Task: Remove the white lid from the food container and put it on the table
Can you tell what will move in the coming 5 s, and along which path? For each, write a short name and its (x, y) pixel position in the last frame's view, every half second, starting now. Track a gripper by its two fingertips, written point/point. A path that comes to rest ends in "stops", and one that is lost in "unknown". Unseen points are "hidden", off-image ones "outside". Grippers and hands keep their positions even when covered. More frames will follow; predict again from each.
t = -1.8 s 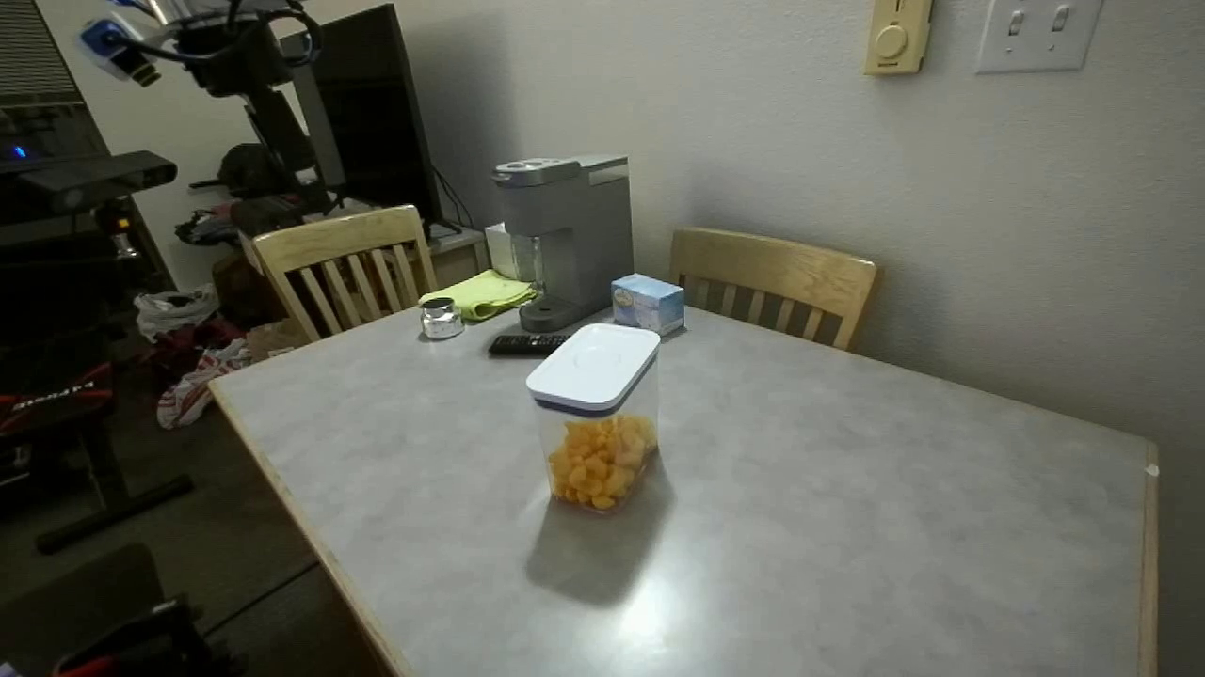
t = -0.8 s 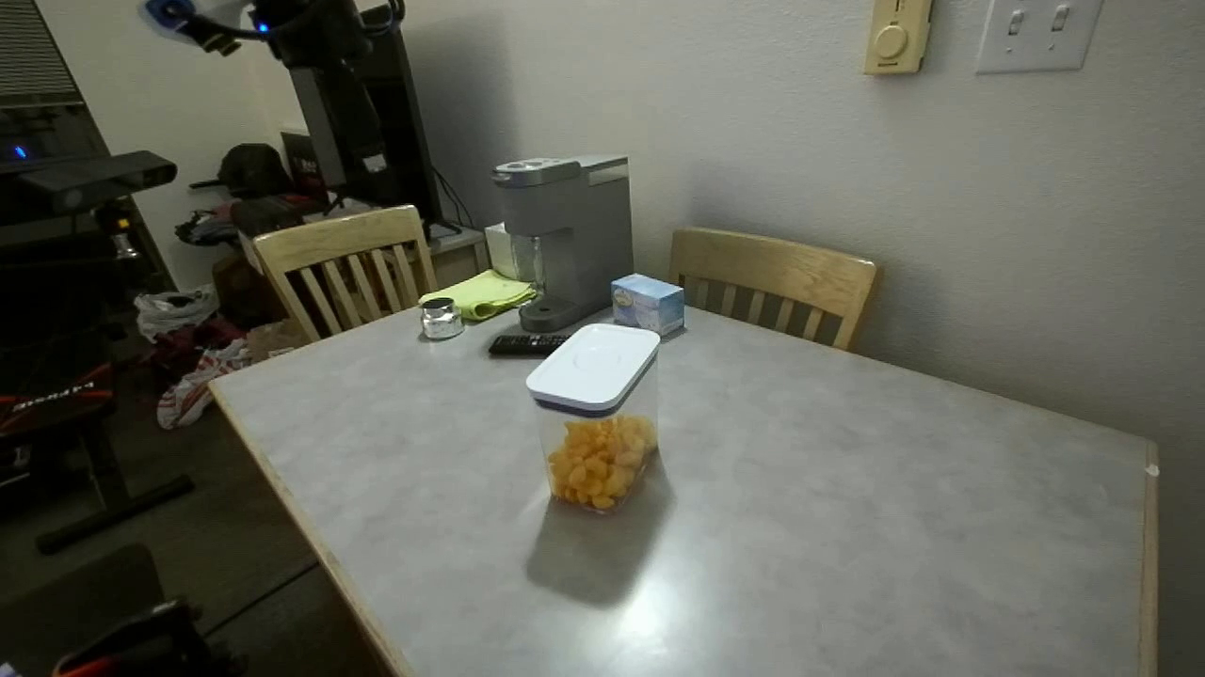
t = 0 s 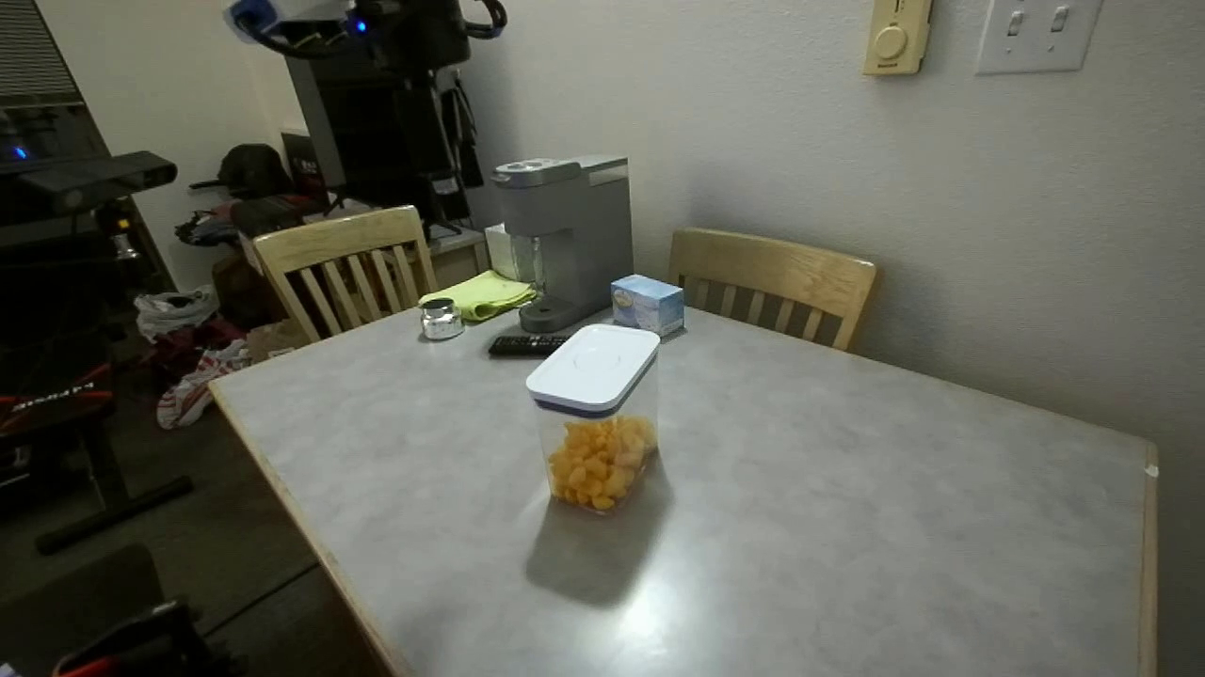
gripper: (465, 214)/(476, 186) (531, 244)/(548, 206) (582, 277)/(584, 248) (597, 271)/(594, 265) (602, 291)/(602, 290) (591, 308)/(591, 308) (591, 325)/(590, 325) (601, 345)/(601, 345) (604, 366)/(603, 365) stops

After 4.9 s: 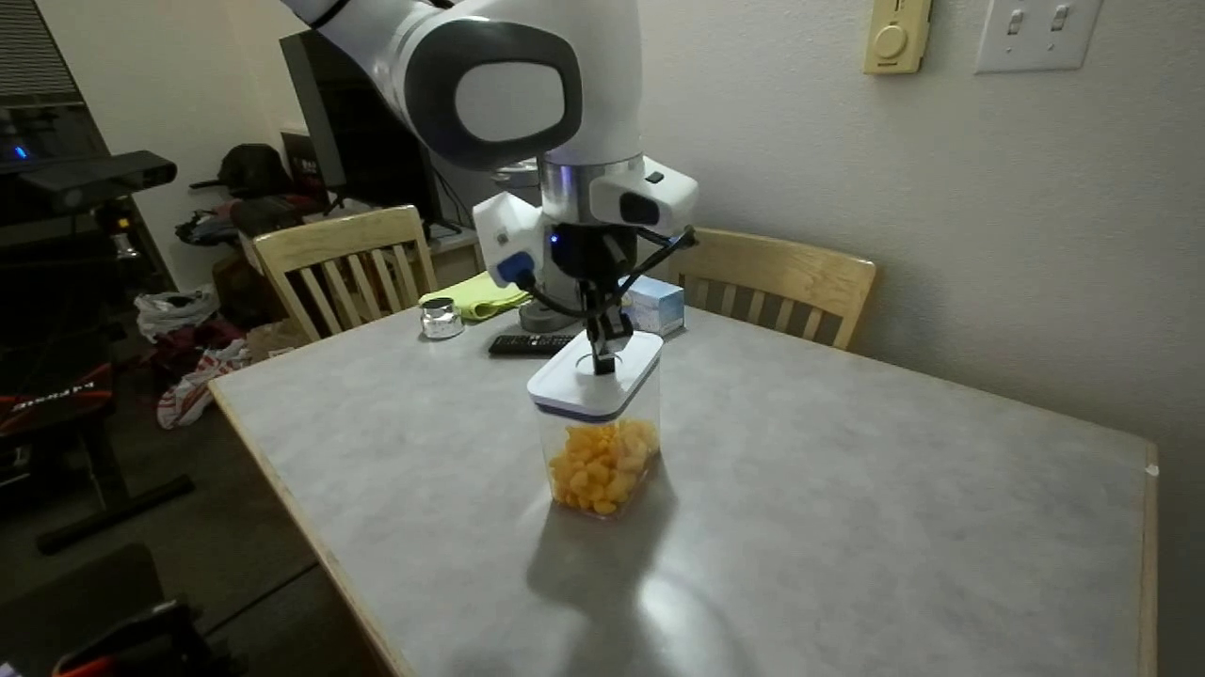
gripper: (605, 372)/(605, 372) (599, 345)/(599, 345) (593, 300)/(592, 297) (606, 329)/(592, 303) (597, 343)/(572, 301) (585, 344)/(545, 305) (593, 334)/(544, 296) (602, 319)/(532, 294) (637, 351)/(561, 344) (655, 345)/(583, 344) (674, 343)/(599, 340)

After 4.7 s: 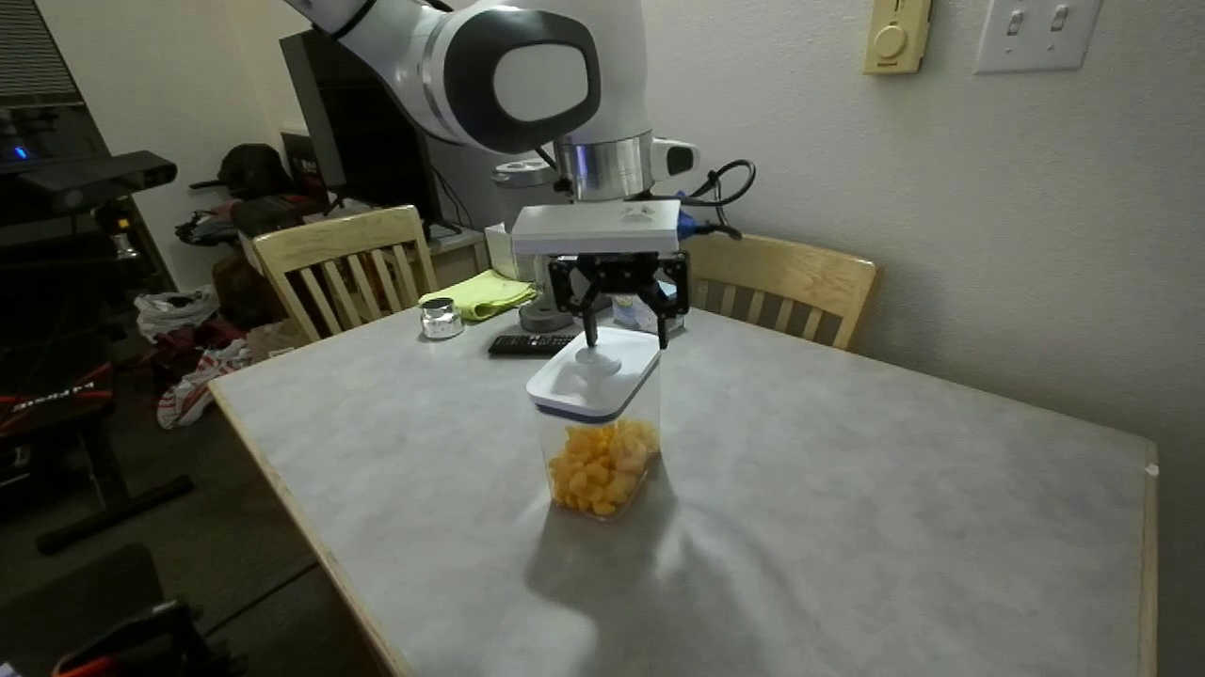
white lid: (595, 372) (595, 372) (595, 372) (596, 372) (597, 372) (597, 368) (599, 334) (622, 309) (670, 305) (703, 333) (683, 397)
gripper: (662, 344)/(596, 343) (674, 346)/(602, 339) (647, 361)/(579, 345) (633, 365)/(574, 346) (623, 366)/(586, 354) (623, 363)/(586, 351) (623, 326)/(586, 316) (636, 296)/(598, 287) (715, 292)/(670, 282) (735, 324)/(688, 307) (710, 402)/(664, 384)

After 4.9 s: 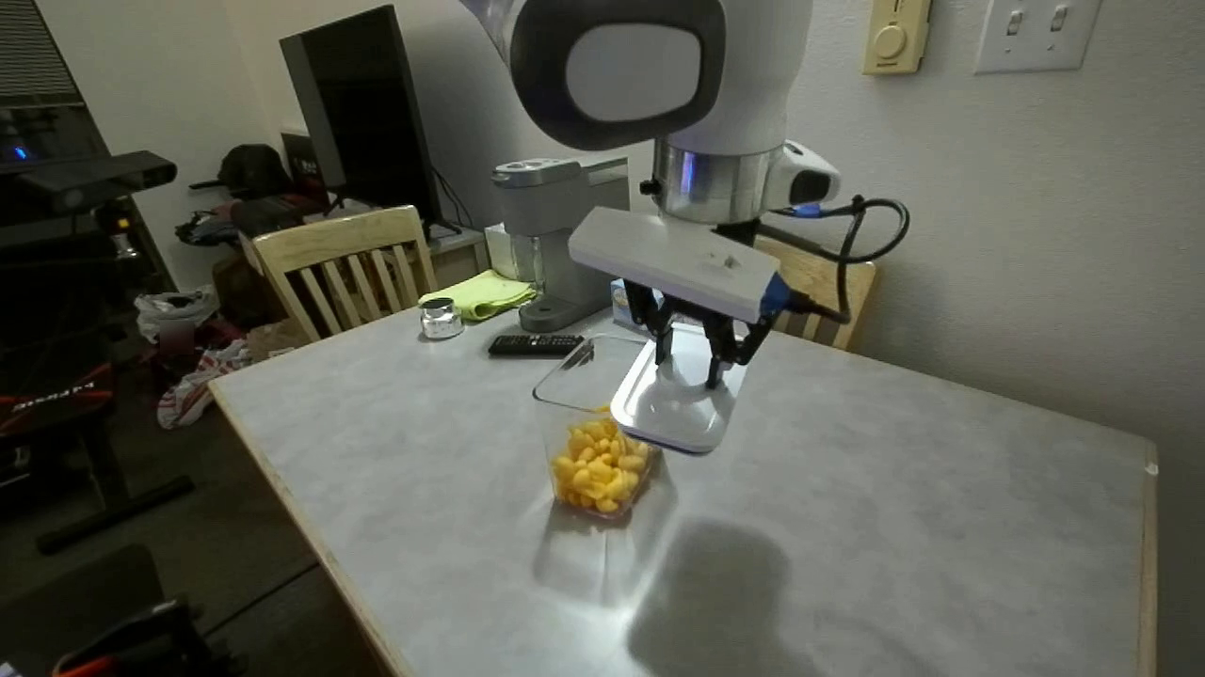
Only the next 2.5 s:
white lid: (680, 387) (691, 425) (700, 456) (712, 499) (720, 526) (721, 528)
gripper: (713, 384)/(667, 366) (708, 430)/(662, 412) (733, 448)/(688, 432) (738, 489)/(695, 469) (750, 521)/(704, 497) (767, 428)/(694, 398)

